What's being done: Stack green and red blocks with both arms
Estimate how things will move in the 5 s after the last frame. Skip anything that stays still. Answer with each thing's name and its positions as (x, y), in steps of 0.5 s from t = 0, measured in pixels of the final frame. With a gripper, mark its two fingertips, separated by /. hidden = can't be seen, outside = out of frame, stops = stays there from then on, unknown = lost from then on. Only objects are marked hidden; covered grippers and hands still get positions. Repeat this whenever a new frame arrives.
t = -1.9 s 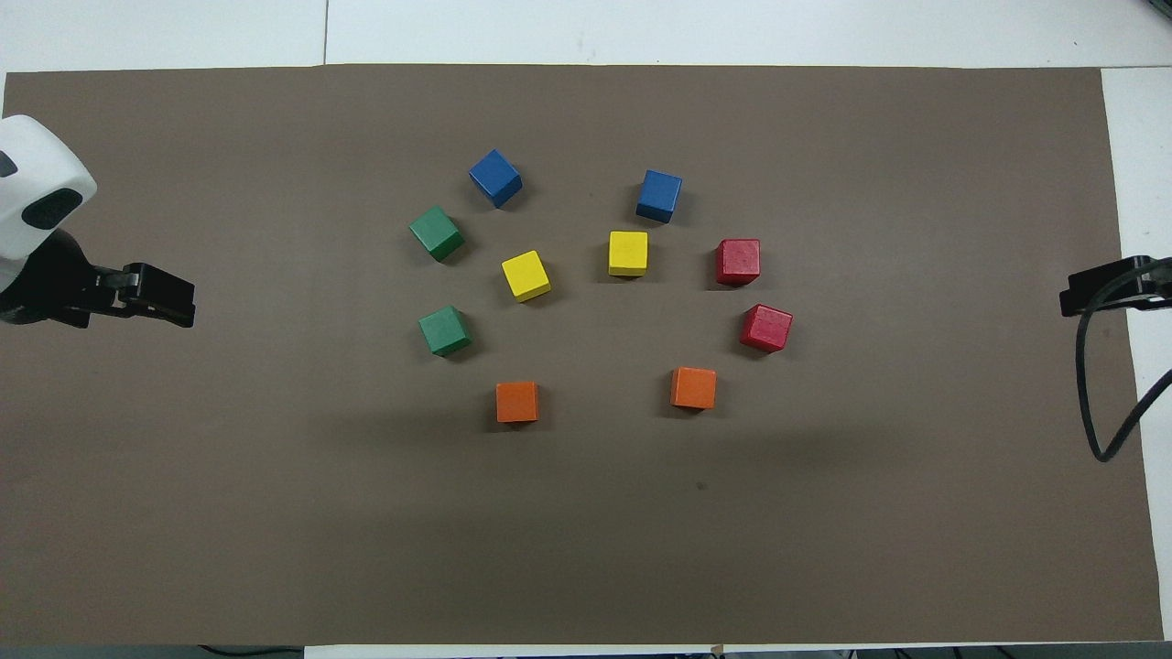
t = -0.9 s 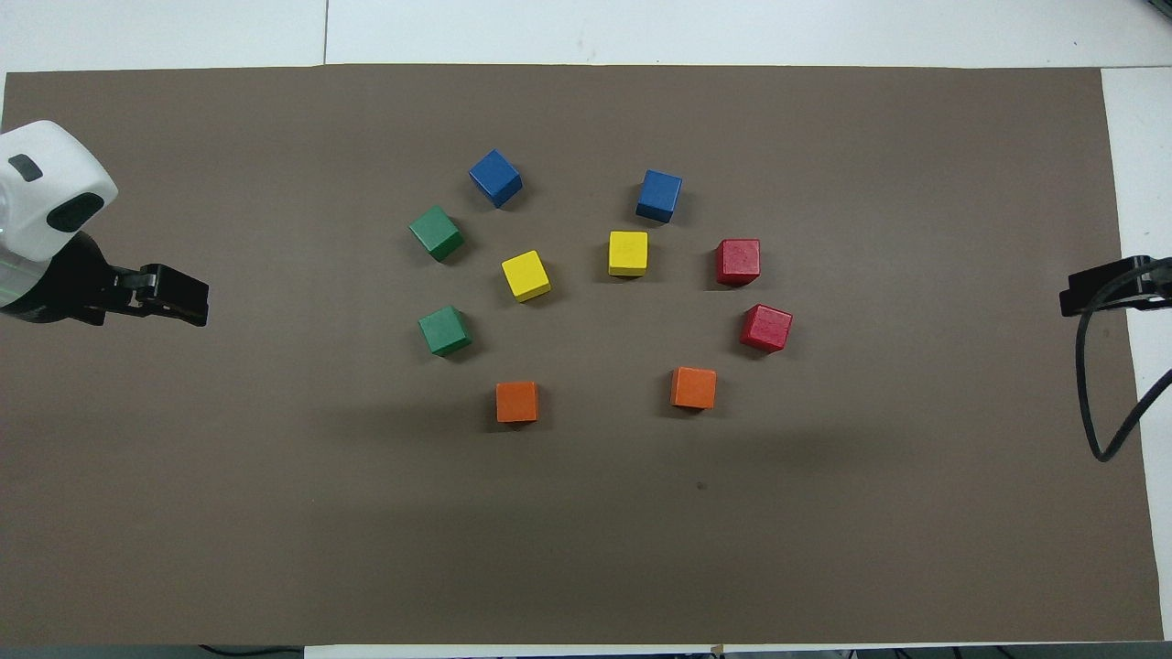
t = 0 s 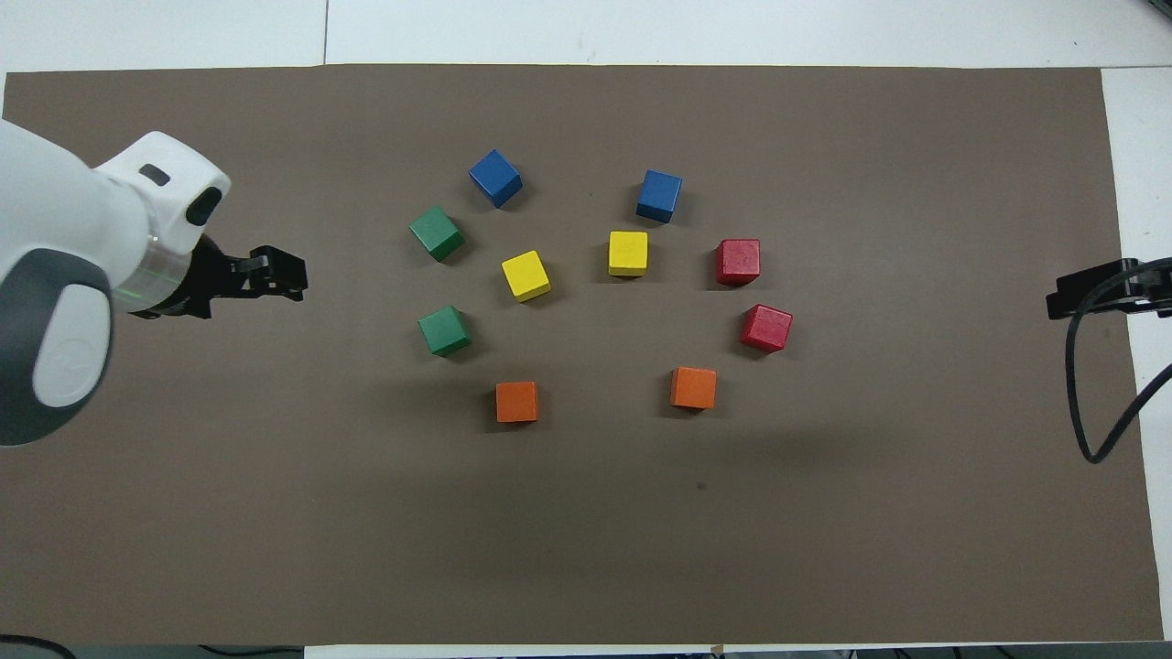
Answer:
green block: (443, 331) (443, 331) (443, 331) (443, 331) (443, 331) (442, 331) (327, 313) (227, 298) (230, 298) (239, 300) (240, 301)
robot's left gripper: (322, 283)/(240, 304) (418, 280)/(349, 306) (471, 297)/(410, 325) (468, 300)/(408, 328) (469, 309)/(411, 336) (456, 318)/(421, 333) (304, 295)/(264, 303) (233, 287)/(193, 290) (253, 291)/(215, 291) stops
robot's right gripper: (1153, 303)/(1051, 305) (997, 284)/(905, 284) (886, 295)/(808, 292) (834, 301)/(763, 292) (828, 302)/(760, 289) (816, 313)/(748, 299) (811, 331)/(746, 318) (809, 336)/(745, 323) (800, 335)/(736, 323) stops

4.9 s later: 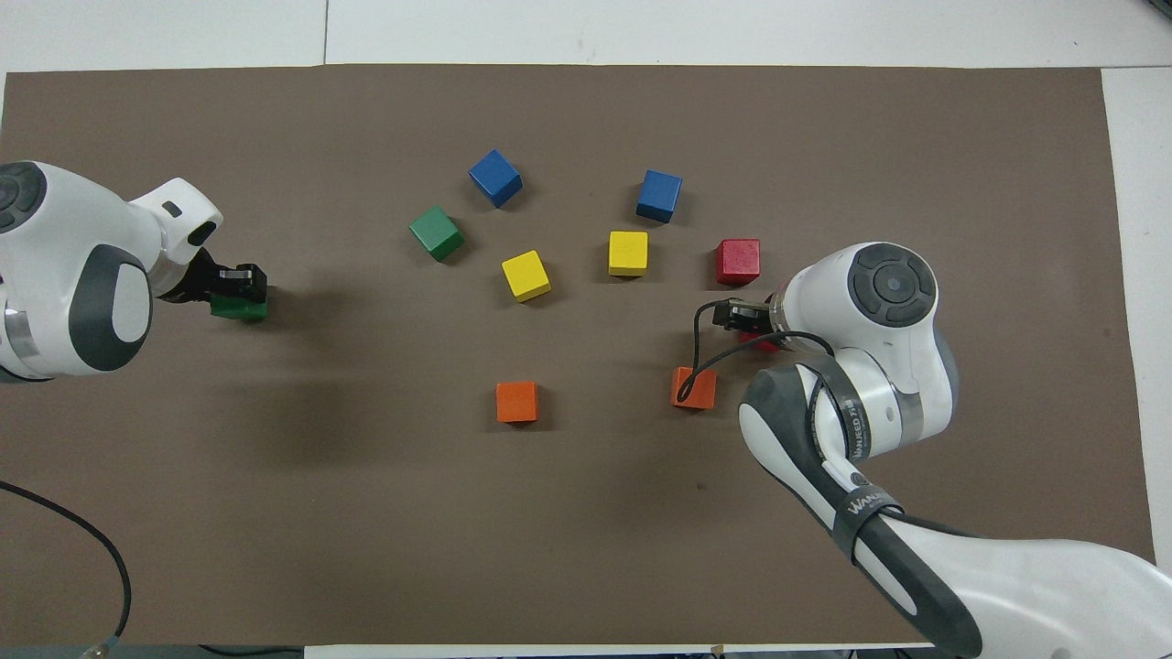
red block: (765, 328) (765, 328) (767, 328) (777, 321) (936, 284) (929, 297) (917, 308) (913, 311) (910, 313) hidden hidden
robot's left gripper: (256, 292)/(219, 294) (261, 295)/(217, 298) (253, 265)/(186, 272) (329, 214)/(260, 235) (419, 187)/(358, 219) (443, 193)/(387, 228) (460, 217)/(406, 250) (458, 221)/(405, 255) (458, 215)/(407, 253) (458, 214)/(407, 252) (449, 223)/(419, 246)
robot's right gripper: (794, 335)/(731, 322) (802, 335)/(739, 322) (787, 336)/(750, 329) (825, 310)/(787, 306) (965, 280)/(925, 284) (942, 305)/(904, 306) (931, 313)/(893, 314) (929, 316)/(890, 317) (949, 309)/(883, 311) (941, 251)/(865, 256) (844, 210)/(768, 219)

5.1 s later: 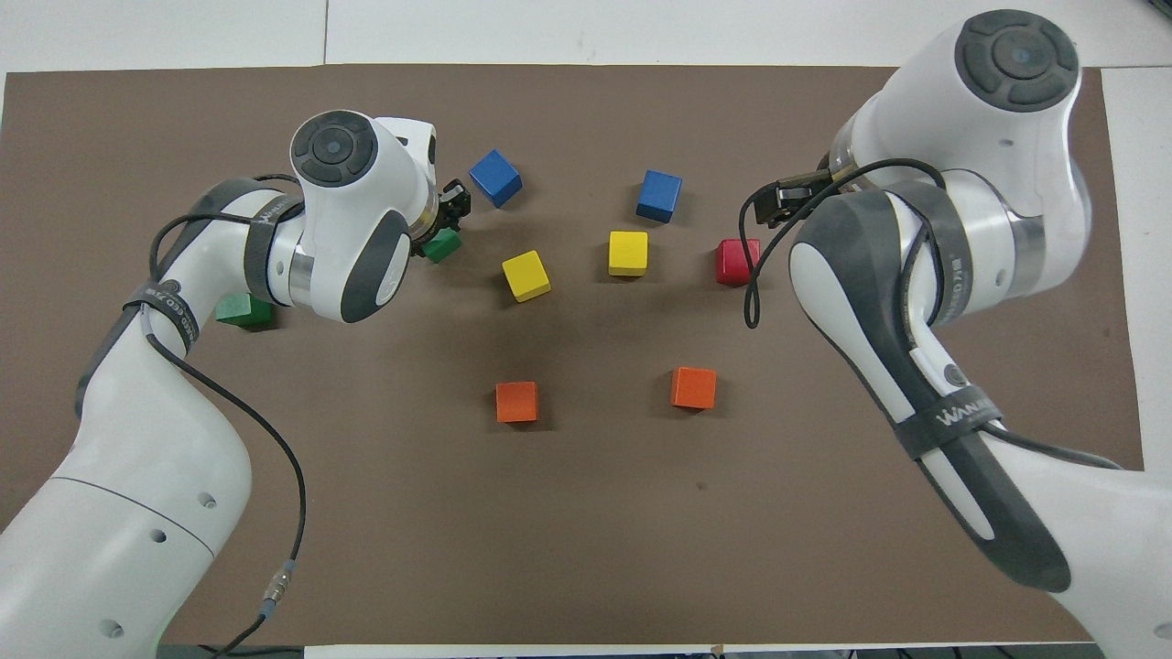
green block: (434, 236) (373, 239) (236, 268) (205, 281) (206, 286) (218, 289) stops
red block: (738, 262) hidden (738, 262) (738, 262) (738, 262) (738, 262) (787, 230) (882, 240) (928, 289) (953, 309) (945, 309)
robot's left gripper: (444, 227)/(414, 248) (371, 230)/(333, 246) (249, 260)/(206, 268) (220, 280)/(177, 284) (227, 278)/(186, 284) (235, 282)/(196, 290) (232, 283)/(193, 290) (233, 285)/(194, 292) (233, 288)/(194, 295) (239, 289)/(192, 297) (242, 284)/(175, 296)
robot's right gripper: (827, 213)/(753, 221) (794, 210)/(722, 215) (785, 231)/(719, 235) (778, 241)/(713, 242) (771, 254)/(708, 255) (757, 259)/(719, 259) (793, 231)/(755, 231) (910, 224)/(867, 224) (948, 283)/(906, 282) (968, 308)/(927, 307) (963, 308)/(922, 308)

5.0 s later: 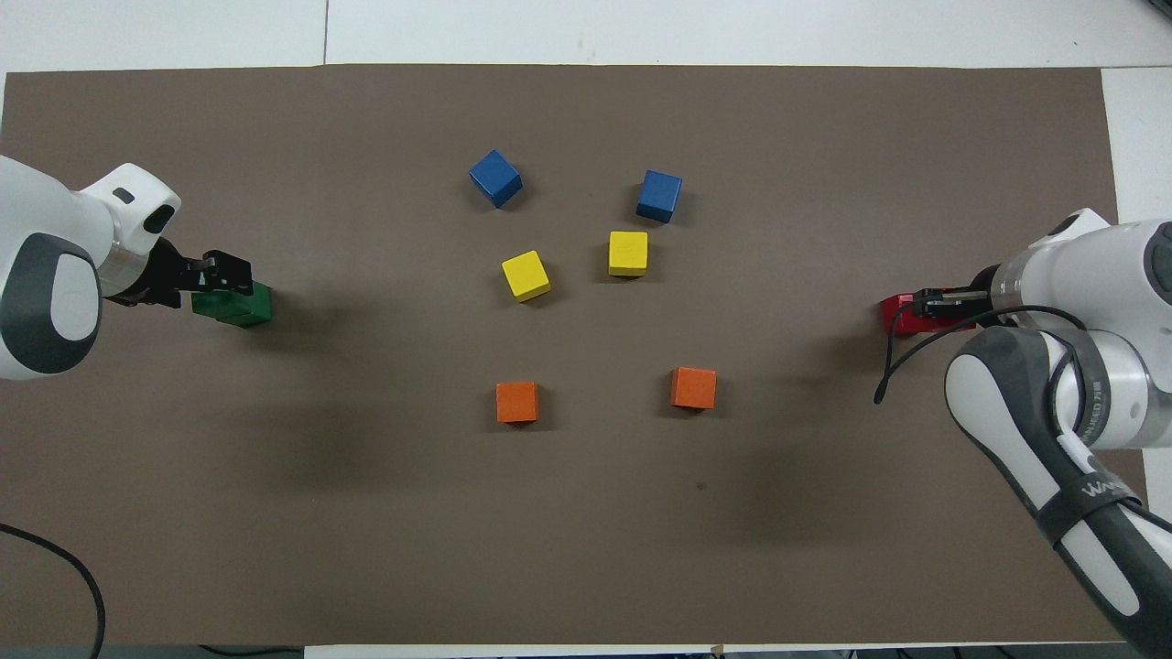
robot's left gripper: (243, 284)/(176, 297) (205, 278)/(129, 291) (147, 287)/(59, 301) (130, 309)/(34, 321) (123, 306)/(24, 317) (119, 307)/(20, 319) (131, 298)/(34, 310) (132, 303)/(36, 314) (135, 308)/(38, 319) (142, 308)/(44, 317) (136, 316)/(35, 324)
robot's right gripper: (963, 309)/(923, 308) (955, 305)/(915, 304) (951, 301)/(911, 301) (950, 302)/(910, 302) (947, 308)/(908, 308) (941, 308)/(902, 308) (943, 308)/(903, 308) (943, 308)/(904, 308) (944, 308)/(904, 308) (945, 308)/(905, 308) (965, 306)/(896, 307)

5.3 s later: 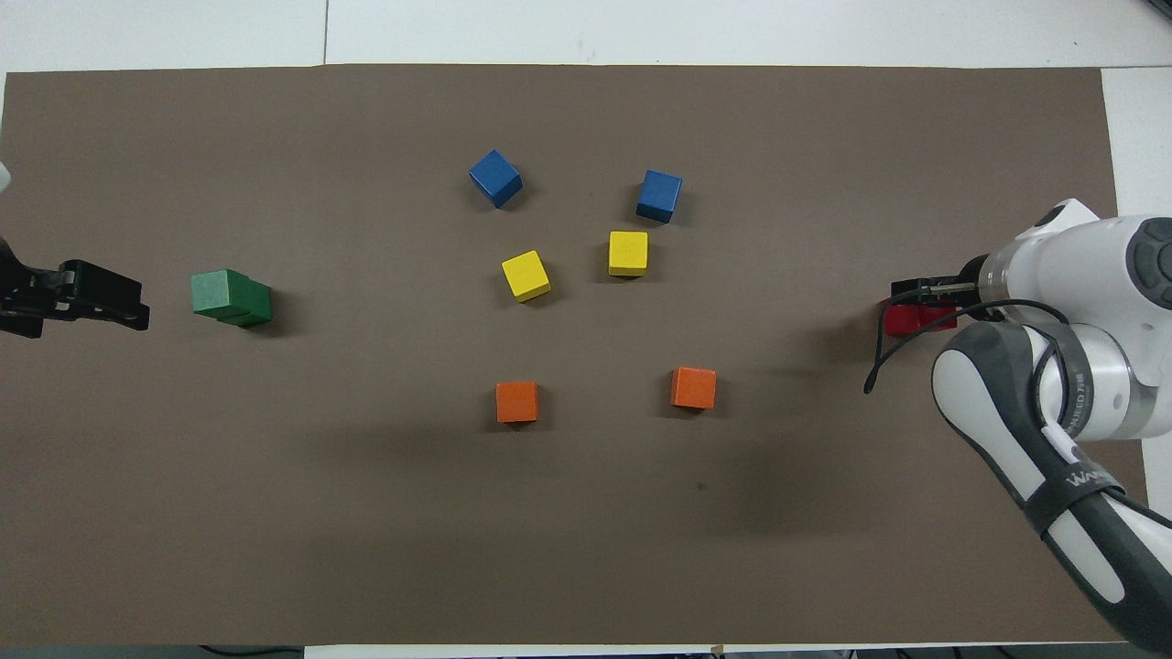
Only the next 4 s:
robot's right gripper: (971, 296)/(901, 296) (1008, 260)/(929, 262) (1088, 292)/(993, 293) (1115, 307)/(1012, 310) (1143, 324)/(1039, 323) (1154, 349)/(1049, 345) stops

